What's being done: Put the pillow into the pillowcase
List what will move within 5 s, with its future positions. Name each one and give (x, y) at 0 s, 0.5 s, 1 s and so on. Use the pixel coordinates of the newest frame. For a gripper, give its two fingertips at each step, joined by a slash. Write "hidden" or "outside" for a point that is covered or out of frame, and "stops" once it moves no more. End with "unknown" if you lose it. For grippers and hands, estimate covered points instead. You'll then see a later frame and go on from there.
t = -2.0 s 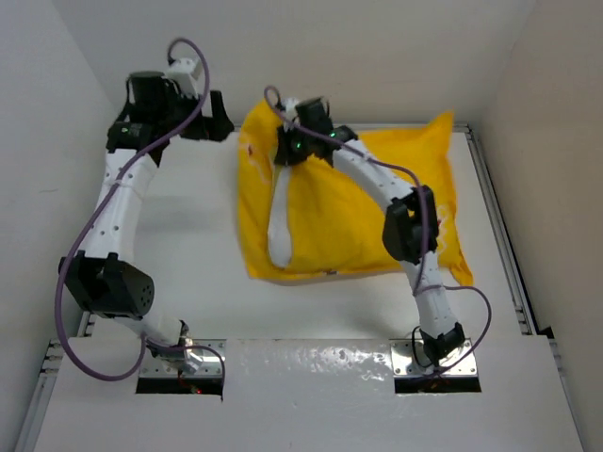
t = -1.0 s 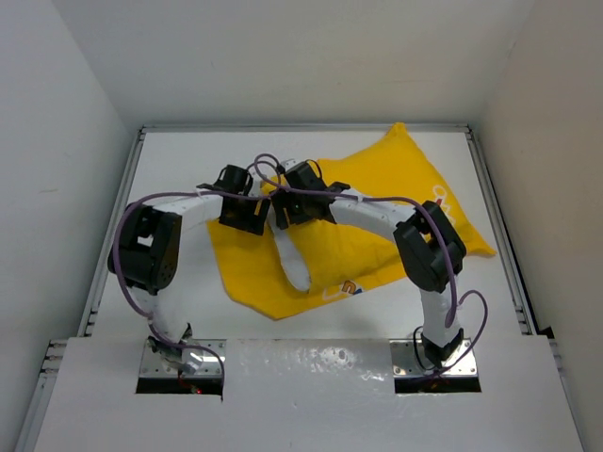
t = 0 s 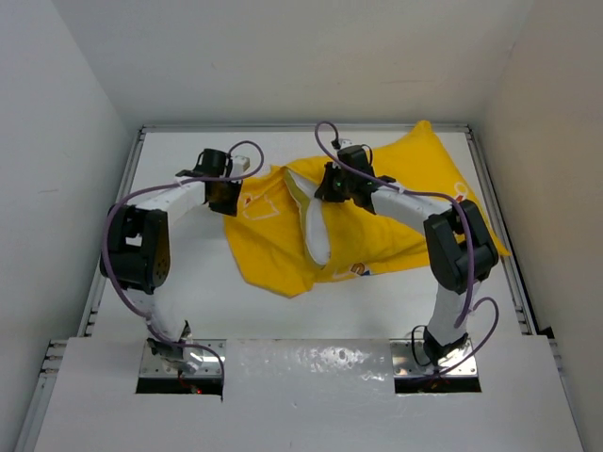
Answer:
yellow Pikachu pillowcase: (364, 215) (357, 217) (356, 218) (357, 218) (349, 203) (343, 202) (331, 205) (328, 208) (330, 208) (330, 208) (328, 196)
white pillow: (384, 203) (380, 206) (380, 206) (380, 206) (366, 194) (360, 194) (347, 199) (345, 201) (345, 202) (345, 202) (343, 191)
robot's left gripper: (233, 213)/(233, 213) (255, 191)/(267, 198) (266, 214)/(274, 218) (264, 208)/(270, 210) (258, 180)/(258, 180) (239, 166)/(239, 166) (267, 152)/(267, 152) (226, 169)/(242, 172) (237, 221)/(252, 228) (246, 221)/(246, 221) (239, 211)/(239, 211)
robot's right gripper: (319, 193)/(319, 193) (305, 198)/(305, 198) (304, 199)/(304, 199) (303, 197)/(303, 197) (305, 181)/(305, 181) (303, 189)/(303, 189) (276, 194)/(277, 194) (287, 196)/(308, 184) (273, 233)/(297, 217) (272, 237)/(288, 228) (281, 199)/(281, 199)

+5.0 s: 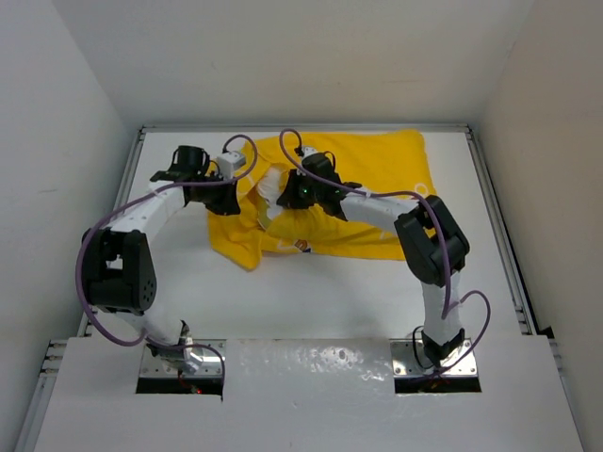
yellow Pikachu pillowcase: (328, 196) (333, 187) (332, 192) (333, 193) (334, 193) (334, 193) (341, 185) (349, 199) (349, 199) (334, 177) (330, 167)
robot's left gripper: (239, 211)/(239, 211) (261, 185)/(261, 185) (246, 153)/(251, 155) (196, 169)/(203, 173) (192, 244)/(213, 260) (211, 244)/(211, 244) (184, 147)/(193, 152) (225, 244)/(242, 267) (233, 240)/(250, 257) (212, 162)/(212, 162) (133, 69)/(133, 69)
robot's right gripper: (281, 199)/(281, 199) (275, 187)/(275, 187) (263, 199)/(289, 191) (425, 198)/(437, 205) (430, 240)/(449, 259) (438, 251)/(438, 251) (480, 159)/(480, 159) (451, 204)/(451, 204) (452, 204)/(452, 204) (463, 179)/(463, 179) (559, 94)/(559, 94)

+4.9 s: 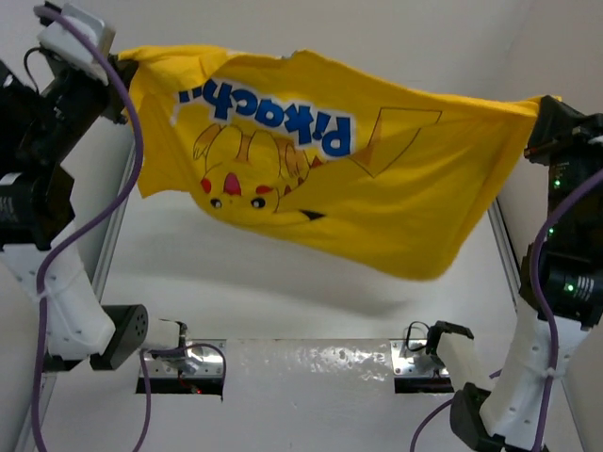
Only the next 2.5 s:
yellow Pikachu pillowcase: (330, 155) (330, 221) (320, 198) (321, 219) (307, 211) (307, 210)
robot's left gripper: (135, 58)/(135, 58) (127, 109)/(127, 109) (117, 118)/(117, 118) (156, 131)/(156, 131) (146, 172)/(174, 174) (112, 133)/(148, 135)
robot's right gripper: (553, 93)/(553, 93) (549, 116)/(549, 116) (541, 128)/(541, 128) (482, 98)/(482, 98) (417, 134)/(441, 148) (440, 126)/(473, 137)

